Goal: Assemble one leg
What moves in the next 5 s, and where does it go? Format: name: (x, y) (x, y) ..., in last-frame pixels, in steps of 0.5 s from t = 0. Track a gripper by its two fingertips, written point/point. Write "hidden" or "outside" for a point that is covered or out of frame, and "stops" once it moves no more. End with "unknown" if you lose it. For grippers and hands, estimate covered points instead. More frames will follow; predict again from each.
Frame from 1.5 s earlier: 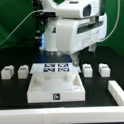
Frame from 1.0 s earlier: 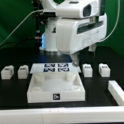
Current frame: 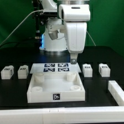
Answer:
white square tabletop: (56, 86) (56, 86) (56, 86) (56, 87) (56, 87) (61, 88) (73, 92) (85, 96) (87, 96) (88, 96) (88, 96)
gripper: (73, 63)/(71, 56) (60, 68)/(58, 62) (55, 79)/(55, 72) (55, 79)/(54, 74) (55, 77)/(54, 76) (55, 77)/(54, 76) (65, 80)/(64, 79) (79, 85)/(79, 84) (83, 85)/(82, 85) (83, 87)/(81, 83) (83, 90)/(80, 81)

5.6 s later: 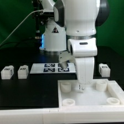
gripper: (83, 90)/(80, 81) (84, 72)/(89, 66) (98, 66)/(115, 63) (101, 67)/(119, 64) (105, 65)/(123, 63) (104, 67)/(121, 66) (98, 70)/(115, 69) (99, 70)/(115, 70) (100, 70)/(113, 70) (103, 70)/(110, 70) (103, 70)/(110, 70)

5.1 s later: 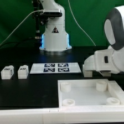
white table leg with tags: (104, 70) (105, 64) (110, 48) (111, 47) (113, 46) (115, 51) (115, 60) (115, 76) (117, 84) (116, 88) (115, 89)
gripper: (103, 70)/(110, 70) (104, 67)/(112, 66) (107, 46)/(116, 45) (110, 42)/(119, 41) (107, 38)/(117, 37) (110, 44)/(121, 43) (107, 54)/(118, 53) (112, 73)/(123, 71) (111, 75)/(122, 74) (110, 82)/(121, 80) (110, 82)/(120, 80)

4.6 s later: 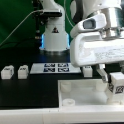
white table leg with tags: (116, 89) (115, 89) (115, 89) (115, 89) (115, 89) (115, 89) (115, 89) (115, 89) (115, 89) (115, 89) (113, 89)
gripper: (110, 82)/(121, 81) (109, 81)/(120, 80) (109, 81)/(120, 80) (103, 82)/outside (102, 82)/outside (103, 73)/outside (107, 68)/outside (107, 80)/outside (104, 87)/outside (109, 86)/outside (110, 85)/(123, 85)

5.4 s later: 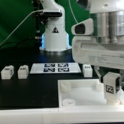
white table leg with tags: (112, 89) (113, 89) (115, 89) (114, 89) (114, 89) (114, 89) (115, 89) (116, 89) (114, 90) stops
gripper: (107, 84)/(118, 86) (112, 82)/(117, 86) (114, 80)/(122, 88) (106, 80)/outside (102, 84)/outside (110, 83)/(122, 85) (111, 83)/(120, 87) (120, 84)/(121, 88) (117, 82)/outside (107, 82)/outside (105, 84)/outside

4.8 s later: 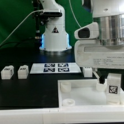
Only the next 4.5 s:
white table leg with tags: (114, 90) (114, 90) (114, 90) (114, 90) (112, 90) (111, 90) (111, 90) (113, 90) (114, 91) (114, 91)
gripper: (105, 84)/outside (111, 83)/outside (117, 84)/(123, 88) (116, 84)/(123, 88) (99, 85)/outside (99, 88)/(121, 86) (106, 86)/(118, 88) (110, 86)/(117, 90) (113, 86)/(116, 90) (107, 85)/(123, 92)

